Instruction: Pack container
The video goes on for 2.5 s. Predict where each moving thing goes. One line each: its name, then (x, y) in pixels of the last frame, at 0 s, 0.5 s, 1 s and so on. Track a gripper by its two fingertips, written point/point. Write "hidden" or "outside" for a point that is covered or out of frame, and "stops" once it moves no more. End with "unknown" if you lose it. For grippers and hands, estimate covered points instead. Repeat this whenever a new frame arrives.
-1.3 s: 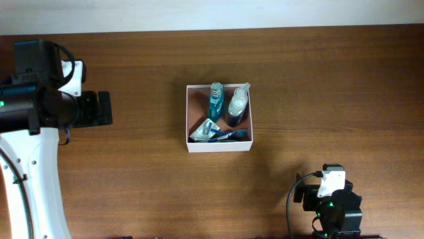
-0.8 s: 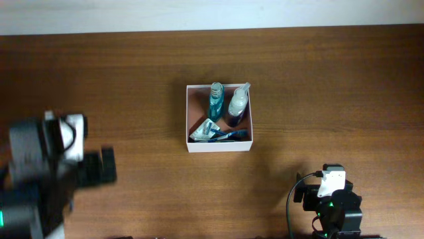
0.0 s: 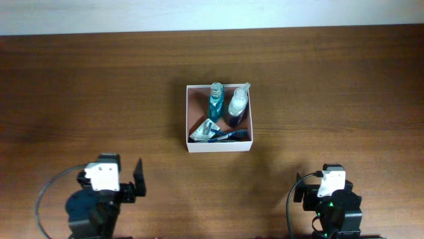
robot's left gripper: (99, 160)/(137, 160) (118, 168)/(152, 171) stops

